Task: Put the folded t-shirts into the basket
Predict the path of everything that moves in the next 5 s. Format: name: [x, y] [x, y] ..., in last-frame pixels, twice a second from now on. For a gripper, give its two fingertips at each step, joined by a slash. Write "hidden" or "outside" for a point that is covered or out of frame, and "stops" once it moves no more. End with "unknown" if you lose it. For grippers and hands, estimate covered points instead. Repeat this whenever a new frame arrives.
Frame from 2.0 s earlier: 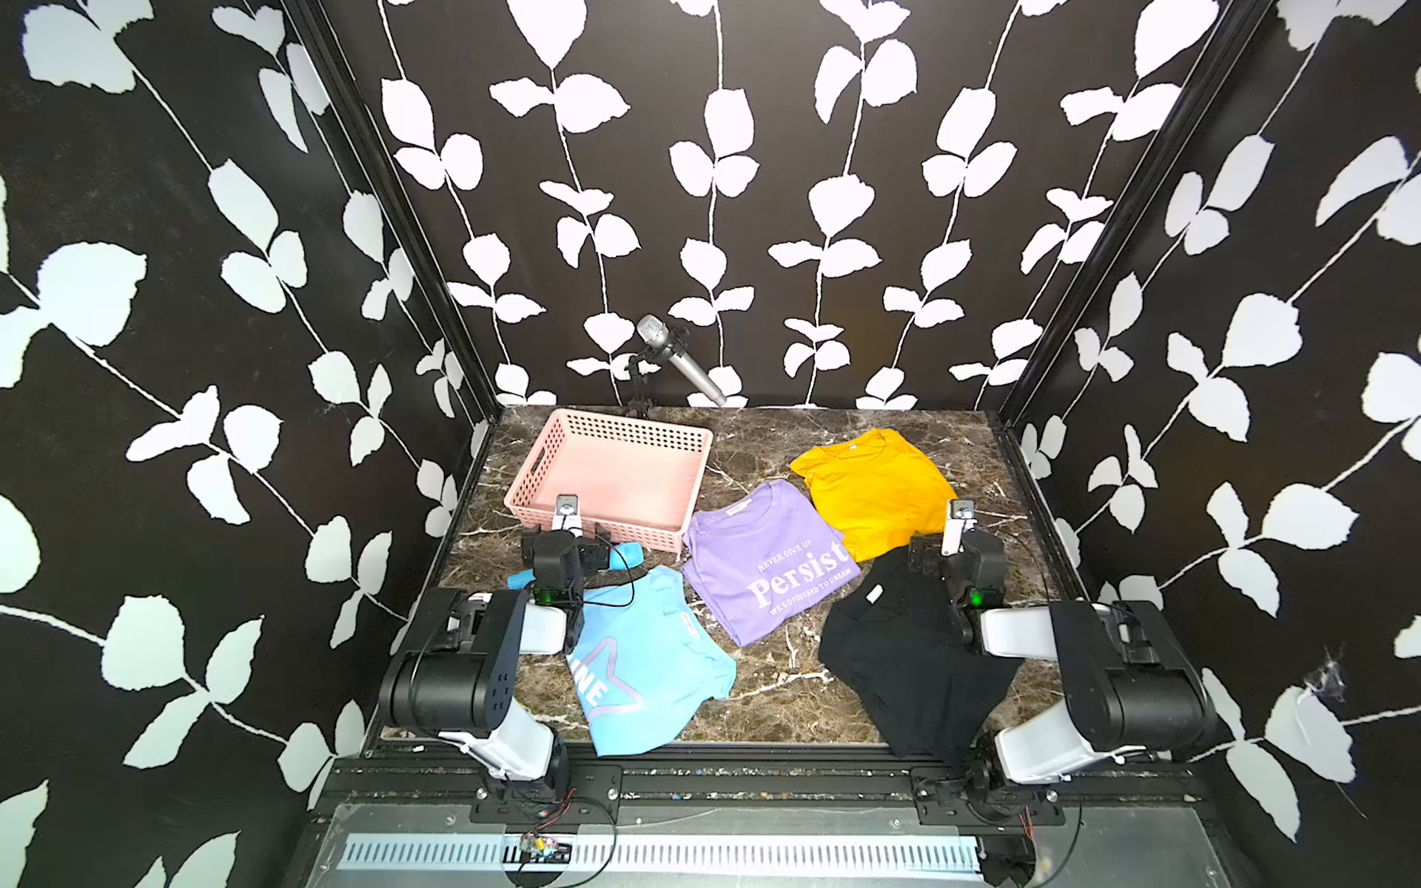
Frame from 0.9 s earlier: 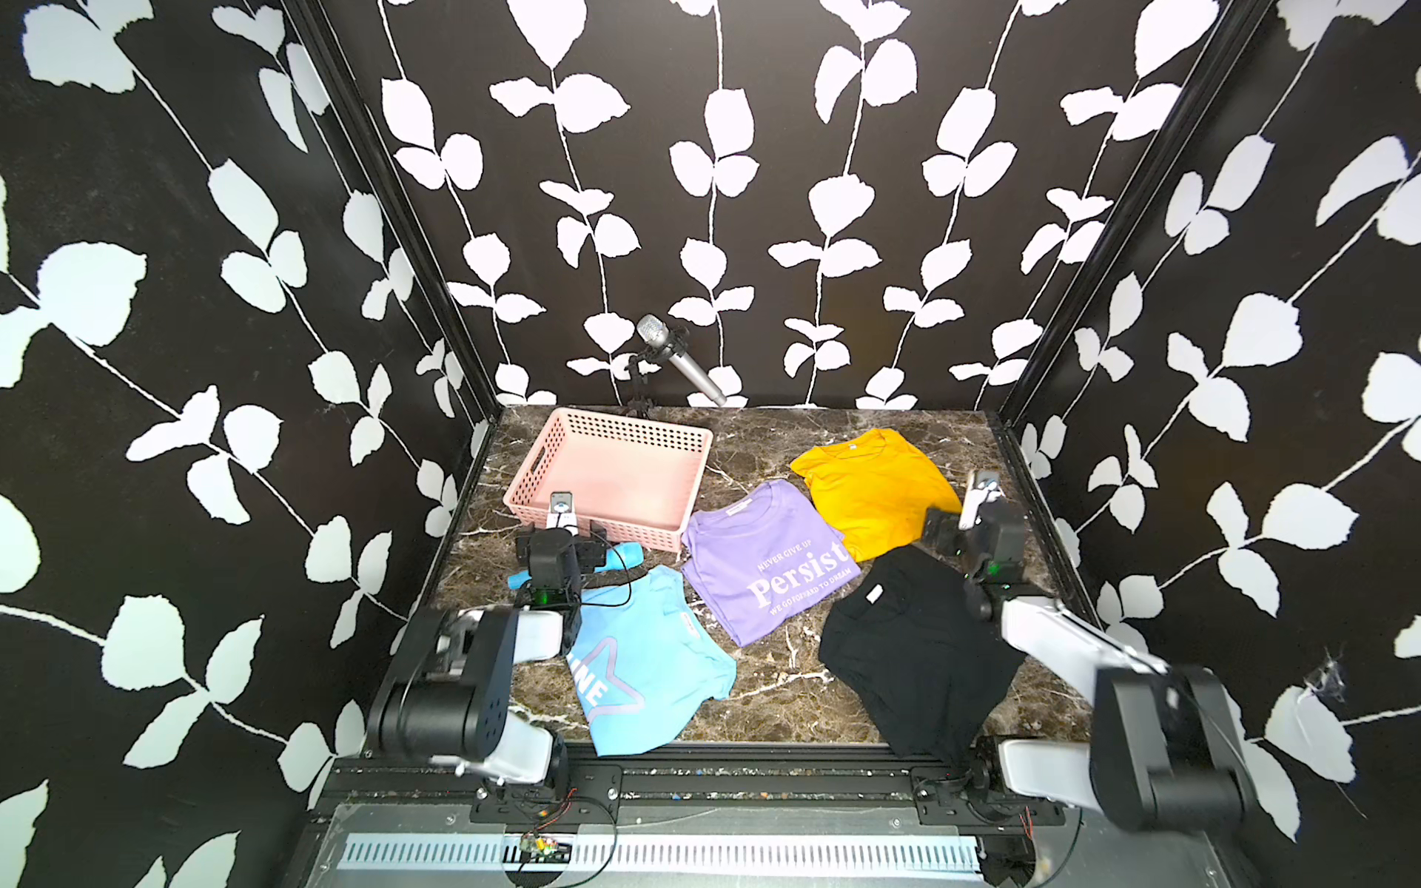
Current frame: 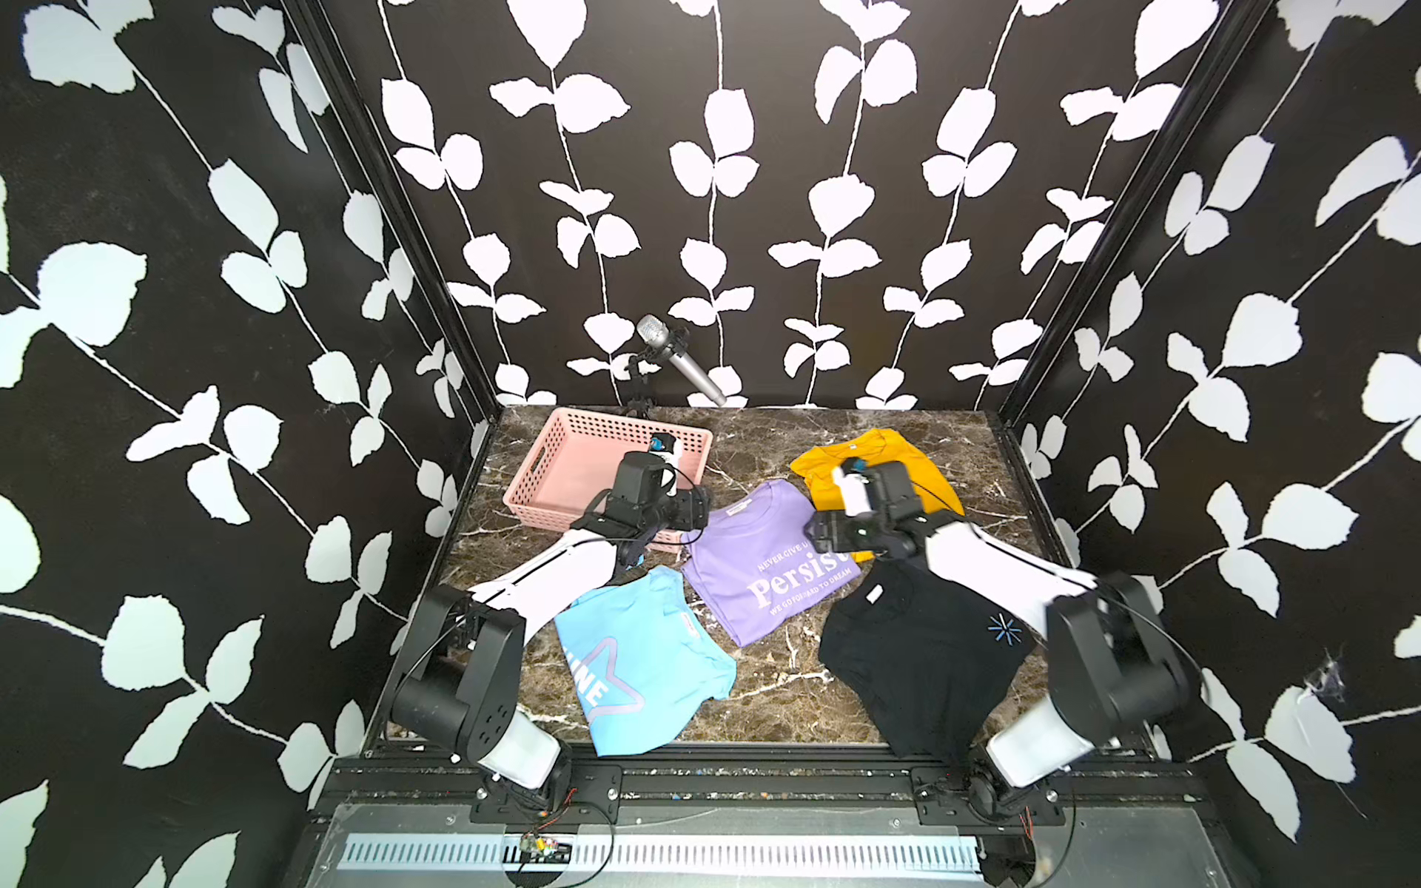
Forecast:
pink plastic basket: [611, 477] [611, 477] [629, 481] [653, 484] stops
purple folded t-shirt: [768, 559] [768, 559] [782, 584] [784, 584] [784, 584] [786, 584] [786, 584] [786, 585] [788, 591] stops
robot's left gripper: [672, 491]/[710, 493] [688, 492]/[726, 494] [735, 478]/[769, 480] [718, 470]/[757, 476] [703, 556]/[742, 561] [719, 585]/[757, 590] [706, 603]/[739, 604] [720, 596]/[731, 596] [722, 594]/[724, 594] [716, 610]/[718, 610] [717, 611]/[720, 612]
robot's right gripper: [803, 530]/[841, 528] [767, 571]/[792, 568] [791, 582]/[817, 583] [795, 538]/[824, 539] [782, 543]/[812, 539] [792, 559]/[823, 553] [792, 566]/[823, 561] [789, 566]/[818, 564] [785, 569]/[818, 567] [781, 530]/[812, 526] [777, 531]/[803, 524]

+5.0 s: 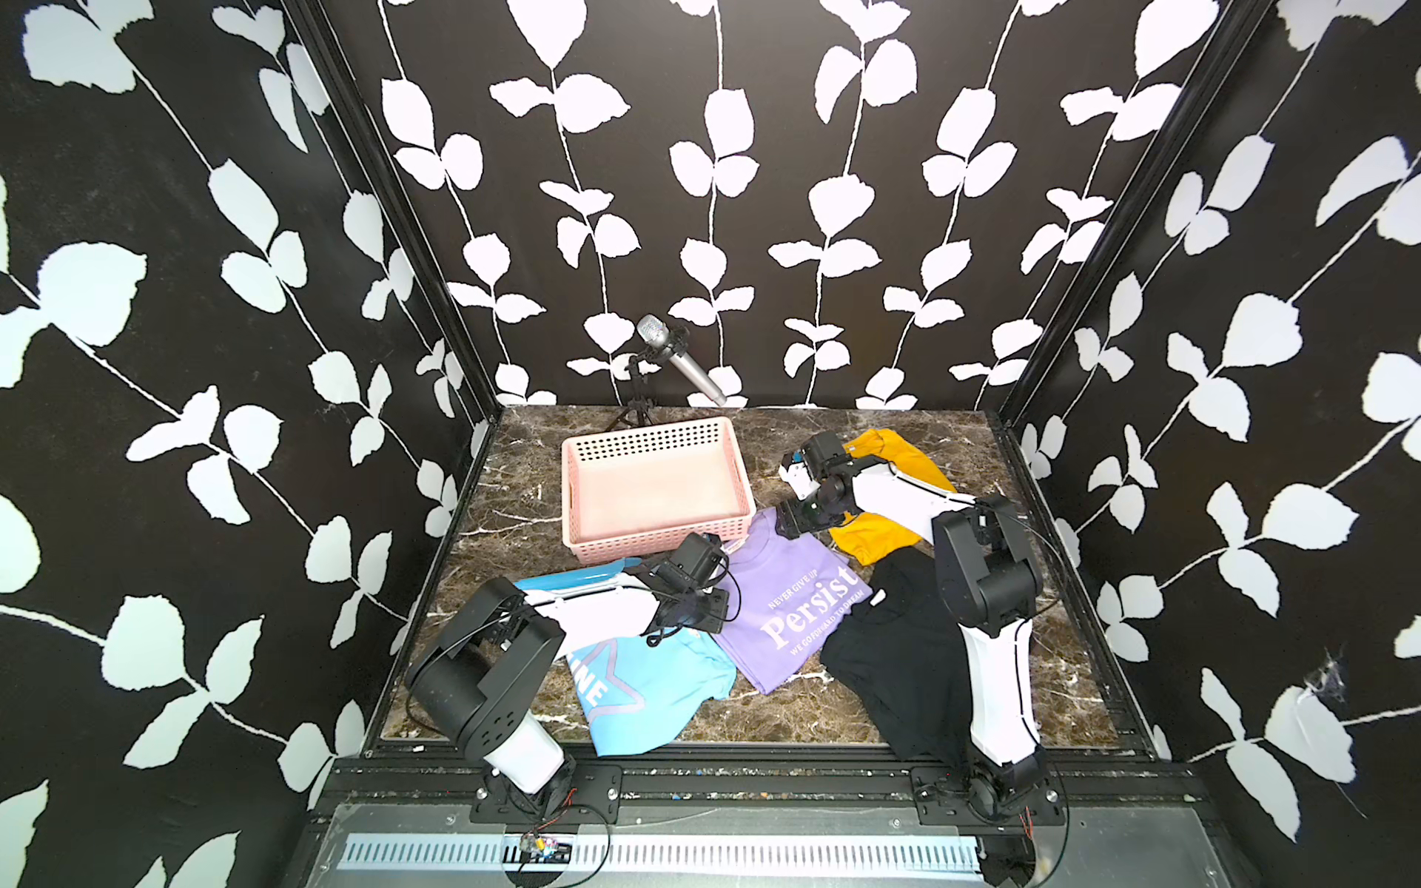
purple folded t-shirt: [786, 597] [786, 597] [792, 593] [766, 540] [719, 481] [667, 468] [662, 480] [662, 484] stops
robot's left gripper: [717, 611]/[720, 612] [719, 610]/[721, 611] [728, 597]/[730, 597] [719, 541]/[721, 542] [646, 464]/[648, 464] [605, 457]/[607, 457] [598, 478]/[600, 478] [600, 478]/[602, 478] [602, 486]/[604, 486] [598, 484]/[605, 485] [583, 477]/[607, 477]
robot's right gripper: [777, 531]/[803, 524] [782, 536]/[783, 536] [800, 529]/[801, 529] [807, 486]/[808, 486] [759, 422]/[761, 422] [707, 419]/[709, 420] [703, 438]/[705, 438] [706, 449]/[707, 450] [709, 460]/[710, 460] stops

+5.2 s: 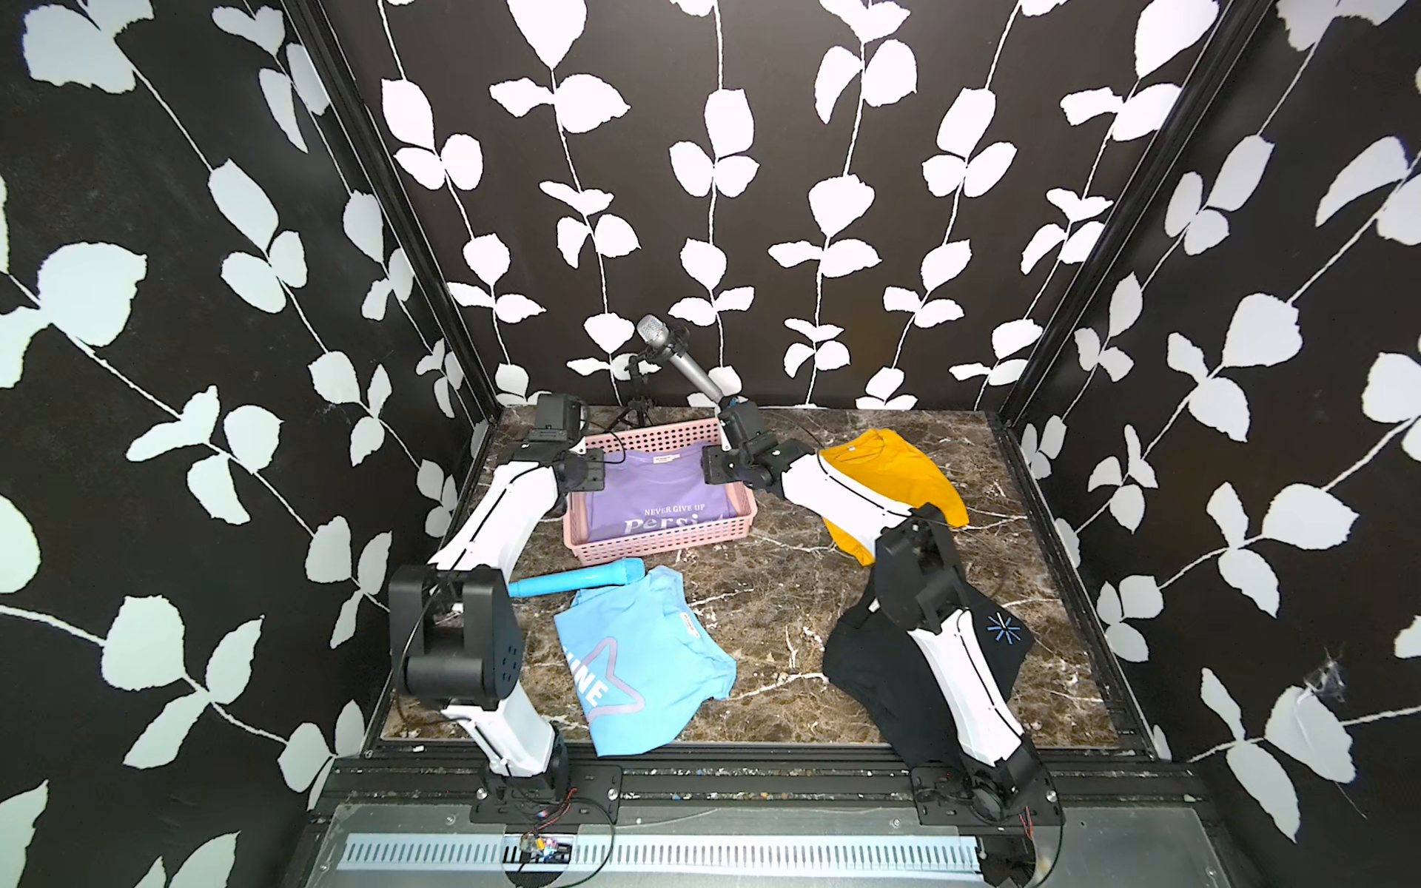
pink plastic basket: [657, 486] [657, 486] [673, 485] [687, 484] stops
purple folded t-shirt: [657, 493] [657, 493] [676, 490] [692, 488] stops
light blue folded t-shirt: [639, 659] [639, 659] [639, 659] [639, 659] [639, 659] [691, 656] [740, 649] [748, 646] [737, 643] [722, 645] [710, 650]
robot's left gripper: [568, 474]/[595, 472] [558, 496]/[582, 494] [588, 482]/[603, 482] [600, 468]/[624, 467] [577, 459]/[611, 455] [609, 494]/[645, 489] [677, 581]/[710, 585] [693, 579]/[724, 587] [708, 584]/[722, 587] [690, 597]/[694, 598] [667, 606]/[670, 606]
robot's right gripper: [702, 462]/[728, 460] [724, 486]/[754, 482] [757, 503]/[788, 501] [743, 541]/[775, 529] [668, 699]/[685, 682] [720, 674]/[735, 665] [788, 615]/[815, 607] [807, 614]/[840, 609] [791, 616]/[812, 612] [782, 618]/[811, 611] [766, 617]/[796, 605]

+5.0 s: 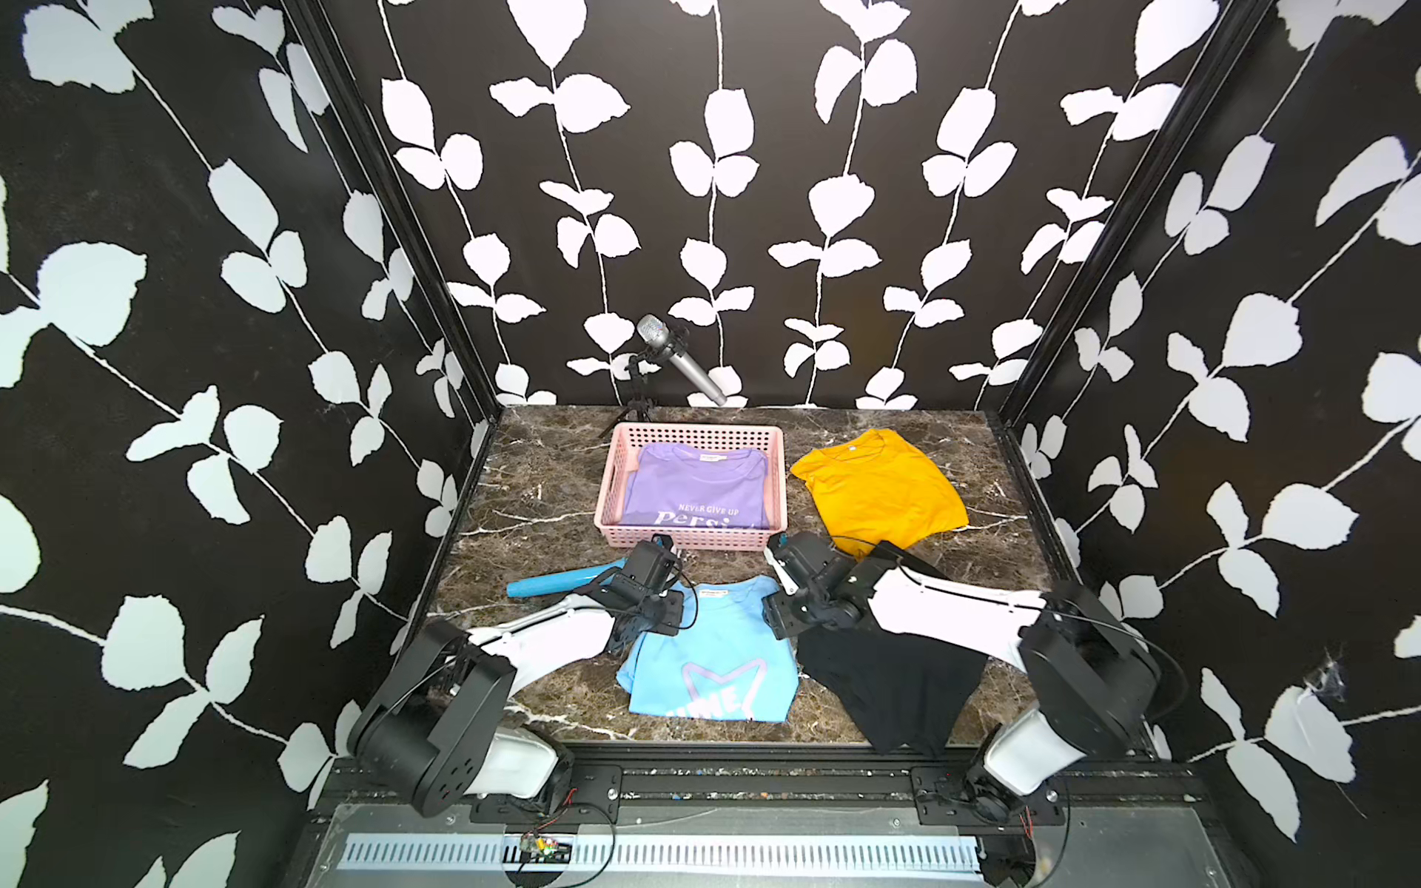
light blue folded t-shirt: [710, 650] [707, 648] [711, 621] [711, 547] [696, 491] stops
robot's left gripper: [667, 606]/[670, 606] [668, 608]/[670, 608] [670, 595]/[672, 595] [664, 511]/[666, 511] [644, 450]/[646, 449] [650, 453]/[652, 453] [654, 460]/[656, 460] [655, 469]/[657, 469] [637, 464]/[662, 464] [637, 469]/[667, 466] [672, 531]/[708, 532]
robot's right gripper: [766, 617]/[796, 605] [751, 614]/[769, 607] [758, 601]/[760, 601] [751, 515]/[753, 514] [735, 453]/[737, 452] [734, 456]/[736, 456] [733, 457]/[735, 457] [739, 461]/[742, 461] [741, 457]/[765, 455] [773, 480]/[812, 472] [821, 632]/[860, 626]

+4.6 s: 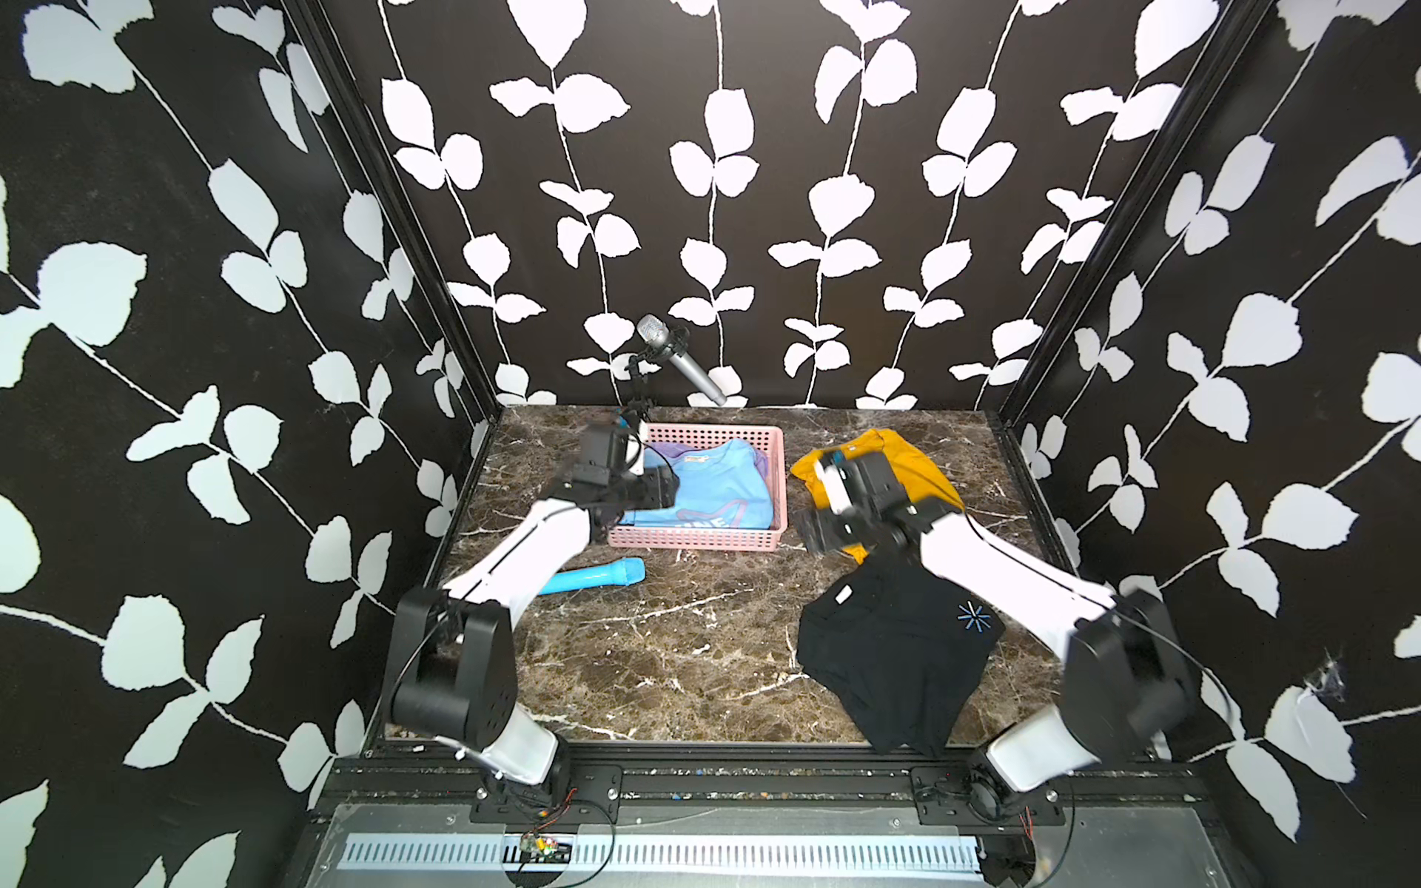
black folded t-shirt: [899, 644] [899, 644] [808, 644] [777, 644] [777, 644] [777, 644] [777, 644] [778, 645] [777, 629] [766, 584] [739, 523]
robot's left gripper: [646, 485]/[680, 483] [675, 543]/[710, 543] [659, 563]/[696, 562] [671, 591]/[707, 593] [690, 596]/[722, 601] [708, 594]/[722, 595] [687, 599]/[718, 601] [711, 600]/[718, 601] [717, 595]/[720, 595] [701, 543]/[703, 543] [674, 479]/[677, 479]
robot's right gripper: [798, 529]/[838, 521] [814, 659]/[851, 655] [711, 630]/[739, 629] [762, 583]/[796, 581] [823, 589]/[864, 588] [801, 577]/[829, 575] [799, 575]/[825, 574] [805, 578]/[817, 579] [819, 575]/[820, 575] [813, 535]/[815, 535] [781, 471]/[782, 472]

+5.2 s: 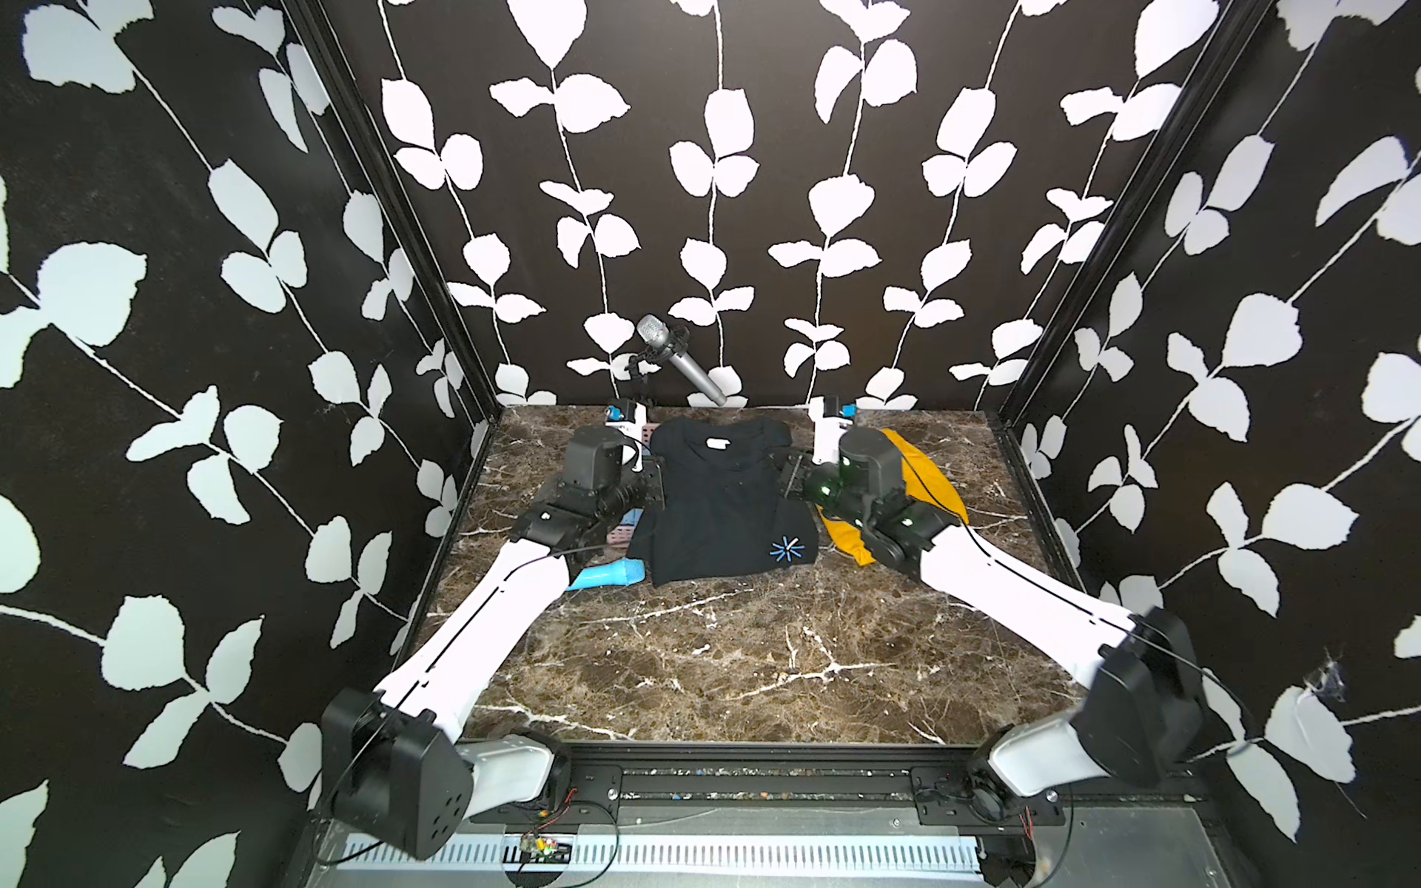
black folded t-shirt: [726, 502] [677, 475] [683, 479] stops
robot's left gripper: [659, 462]/[662, 462] [633, 423]/[636, 423] [646, 435]/[648, 435] [650, 447]/[652, 447] [633, 452]/[651, 452] [622, 444]/[652, 442] [642, 450]/[669, 449] [639, 454]/[666, 454] [640, 435]/[674, 434] [677, 488]/[711, 490] [683, 504]/[716, 506]
robot's right gripper: [763, 454]/[765, 454] [729, 432]/[731, 432] [732, 436]/[733, 436] [742, 438]/[743, 438] [747, 445]/[764, 444] [734, 472]/[753, 467] [730, 512]/[742, 509] [736, 499]/[754, 494] [796, 472]/[828, 468] [846, 514]/[882, 513] [853, 553]/[875, 554]

